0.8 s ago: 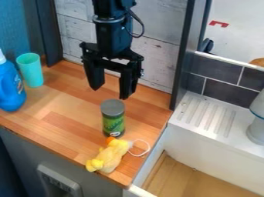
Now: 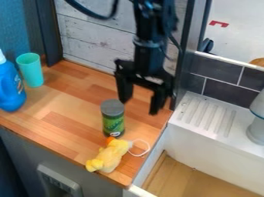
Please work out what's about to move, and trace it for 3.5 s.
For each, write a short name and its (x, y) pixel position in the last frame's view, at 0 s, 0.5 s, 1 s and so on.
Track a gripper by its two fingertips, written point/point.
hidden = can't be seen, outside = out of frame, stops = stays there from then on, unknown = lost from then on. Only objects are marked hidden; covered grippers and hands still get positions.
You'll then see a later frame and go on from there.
green tin can: (113, 118) (113, 118) (113, 118) (96, 114) (78, 110) (58, 104) (51, 102) (49, 101)
black robot gripper: (125, 102)/(153, 113) (134, 120)/(161, 134) (122, 118)/(148, 132) (104, 115)/(128, 129) (85, 112)/(107, 126) (63, 109)/(85, 122) (66, 105)/(89, 116) (98, 109)/(123, 124)

